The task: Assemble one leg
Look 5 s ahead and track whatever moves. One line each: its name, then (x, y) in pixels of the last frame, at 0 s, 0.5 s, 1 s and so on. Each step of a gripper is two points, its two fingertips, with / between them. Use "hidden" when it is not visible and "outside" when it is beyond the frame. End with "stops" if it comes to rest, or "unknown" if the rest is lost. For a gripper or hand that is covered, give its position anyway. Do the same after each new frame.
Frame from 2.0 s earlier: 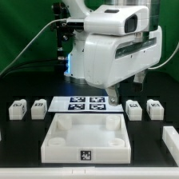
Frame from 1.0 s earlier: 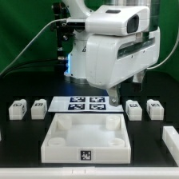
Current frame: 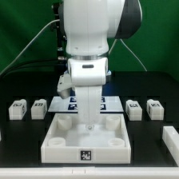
white square tabletop: (87, 137) (87, 137) (86, 140) (93, 142) (120, 149) (129, 149) (132, 149) stops
gripper: (91, 127)/(90, 113) (89, 130)/(90, 116) (89, 123)/(89, 122) (89, 123)/(89, 122) (118, 132)/(117, 131) (127, 133)/(126, 132) (127, 136)/(125, 129) (128, 140)/(123, 126) (127, 140)/(123, 126) (135, 123)/(145, 112) (138, 114)/(160, 106)

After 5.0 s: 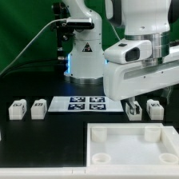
white table leg with tags: (155, 110) (155, 110) (155, 110) (155, 110) (155, 110) (156, 109) (157, 109) (157, 109) (153, 95) (151, 78) (152, 85)
gripper: (138, 114)/(160, 106) (154, 106)/outside (151, 103)/(177, 100) (146, 102)/(172, 101) (148, 107)/(174, 106) (148, 110)/(173, 110) (155, 110)/(166, 110) (155, 110)/(166, 110) (149, 96)/(161, 94) (148, 75)/(161, 74) (145, 77)/(160, 76)

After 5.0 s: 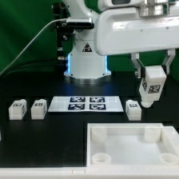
white table leg with tags: (152, 85) (164, 88) (168, 99) (170, 120) (168, 128) (170, 132) (171, 133) (169, 137) (171, 139) (169, 138) (167, 137)
gripper: (145, 77)/(160, 76) (155, 76)/(171, 74) (158, 86)/(176, 84) (160, 110)/(177, 108) (159, 116)/(176, 114) (160, 121)/(177, 119) (160, 120)/(177, 118) (160, 124)/(177, 122) (161, 126)/(177, 124) (151, 127)/outside (150, 128)/outside

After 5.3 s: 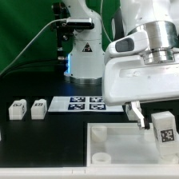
white table leg with tags: (166, 137) (166, 137) (166, 137) (167, 137) (168, 137) (169, 137) (171, 138) (173, 139) (174, 139) (174, 139) (171, 138)
gripper: (150, 128)/outside (143, 122)/outside (153, 128)/outside (151, 131)/outside (160, 130)/(177, 127) (162, 129)/(177, 133) (169, 128)/outside (174, 129)/(176, 137) (162, 124)/outside (156, 128)/outside (161, 132)/outside

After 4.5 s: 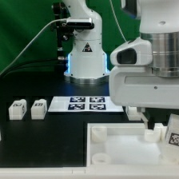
white square tabletop: (132, 149) (132, 149) (131, 149) (129, 148) (128, 148) (128, 148) (128, 148) (130, 149) (131, 149) stops
white table leg with tags: (174, 139) (171, 138) (168, 138) (166, 140) (167, 140) (167, 140) (167, 140) (167, 140) (169, 141) (171, 142) (171, 142)
gripper: (156, 128)/outside (161, 132)/outside (164, 131)/outside (171, 133)/(177, 140) (168, 130)/outside (155, 130)/outside (147, 134)/outside (159, 132)/(177, 134) (164, 133)/(175, 139) (166, 132)/(174, 141) (158, 130)/outside

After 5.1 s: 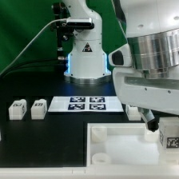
gripper: (156, 131)/outside (153, 134)/outside (161, 133)/outside (164, 131)/(177, 138) (167, 131)/(175, 139) (149, 131)/outside (149, 133)/outside (154, 139)/outside (160, 137)/(177, 138) (162, 133)/(172, 141) (162, 132)/(174, 143)

